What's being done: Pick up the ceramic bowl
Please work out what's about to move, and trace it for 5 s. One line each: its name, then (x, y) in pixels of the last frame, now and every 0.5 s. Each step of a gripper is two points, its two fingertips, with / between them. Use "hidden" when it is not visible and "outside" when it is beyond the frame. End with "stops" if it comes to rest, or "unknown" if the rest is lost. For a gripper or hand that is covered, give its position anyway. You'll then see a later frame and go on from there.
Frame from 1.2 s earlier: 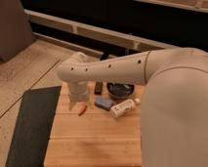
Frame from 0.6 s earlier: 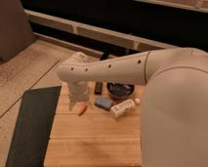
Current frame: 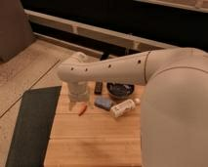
robot's right gripper: (73, 111)/(93, 109) (73, 111)/(93, 109) (74, 109)/(94, 107) (91, 84)/(110, 83) (96, 80)/(115, 78) (113, 76)/(132, 77) (122, 70)/(138, 75) (127, 80)/(142, 85) (128, 87)/(143, 91) (129, 86)/(144, 90) (127, 90)/(142, 94)

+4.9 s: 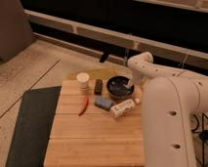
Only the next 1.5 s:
dark ceramic bowl: (121, 87) (121, 87) (118, 86) (117, 83)
robot's right gripper: (128, 89)/(143, 93) (124, 95)/(137, 98) (128, 91)/(130, 91) (129, 83)/(130, 83)

